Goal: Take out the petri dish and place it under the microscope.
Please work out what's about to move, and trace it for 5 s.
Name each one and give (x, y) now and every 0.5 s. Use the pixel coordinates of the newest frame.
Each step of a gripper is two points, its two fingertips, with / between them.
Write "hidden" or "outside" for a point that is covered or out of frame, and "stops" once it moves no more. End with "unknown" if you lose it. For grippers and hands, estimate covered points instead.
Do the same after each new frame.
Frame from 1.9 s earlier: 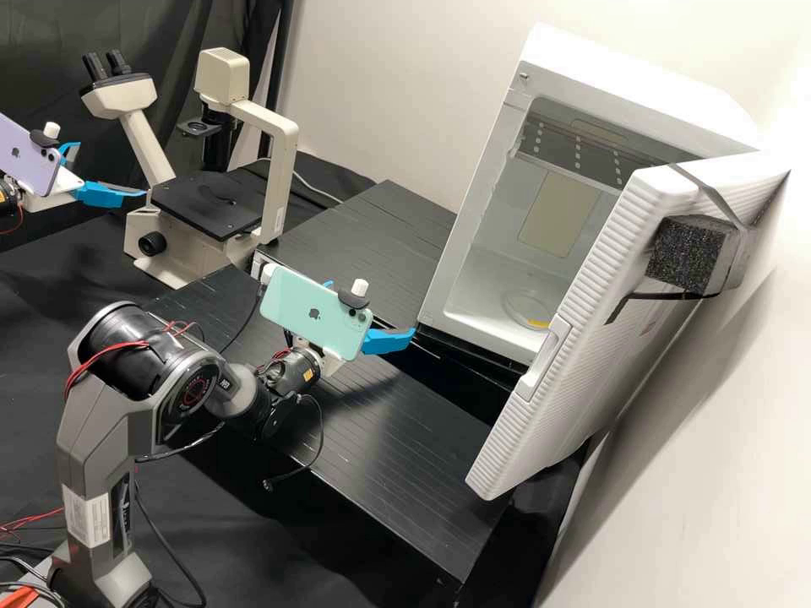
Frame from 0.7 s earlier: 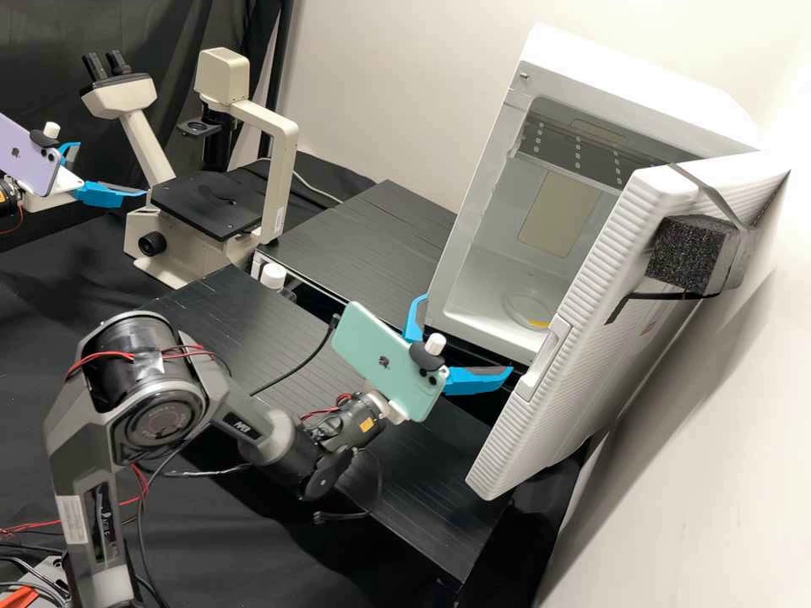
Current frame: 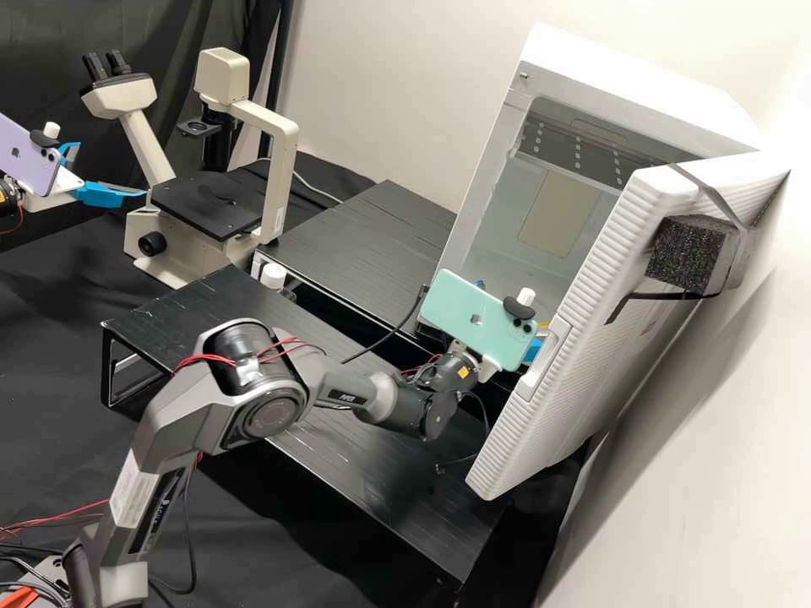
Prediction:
clear petri dish: (530, 308) (530, 308) (530, 308) (530, 308) (530, 308) (529, 309) (527, 311) (524, 313) (514, 322) (499, 334) (443, 328)
robot's right gripper: (565, 343)/(479, 285) (584, 334)/(495, 287) (577, 337)/(493, 290) (575, 337)/(493, 289) (557, 327)/(502, 296) (558, 327)/(503, 295) (558, 329)/(503, 297) (553, 331)/(499, 297) (547, 340)/(490, 302) (535, 352)/(480, 307) (496, 354)/(438, 306)

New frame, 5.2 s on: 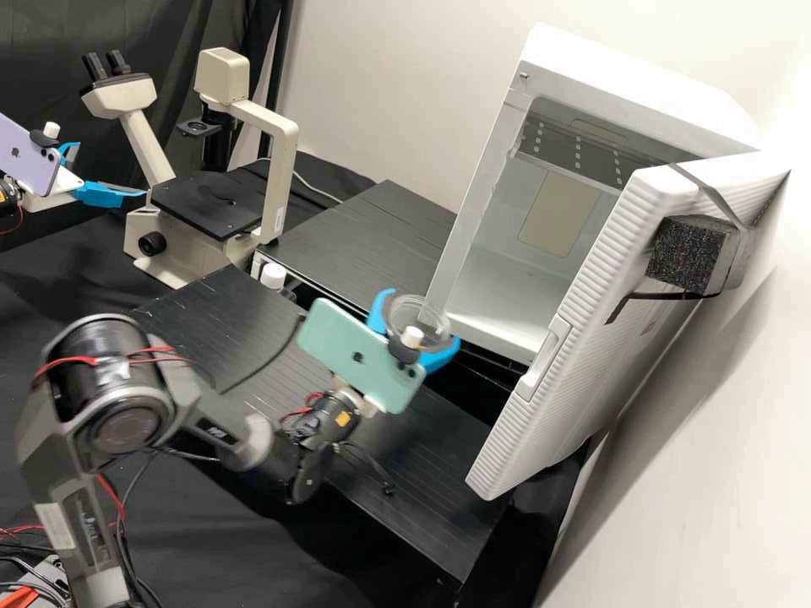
clear petri dish: (417, 324) (294, 254) (236, 214) (221, 201) stops
robot's right gripper: (458, 344)/(397, 298) (333, 257)/(258, 232) (278, 218)/(204, 199) (254, 199)/(185, 184) (254, 199)/(192, 186) (253, 192)/(193, 180) (253, 195)/(195, 180) (253, 196)/(197, 182) (265, 204)/(184, 187) (263, 207)/(181, 190) (263, 206)/(175, 182)

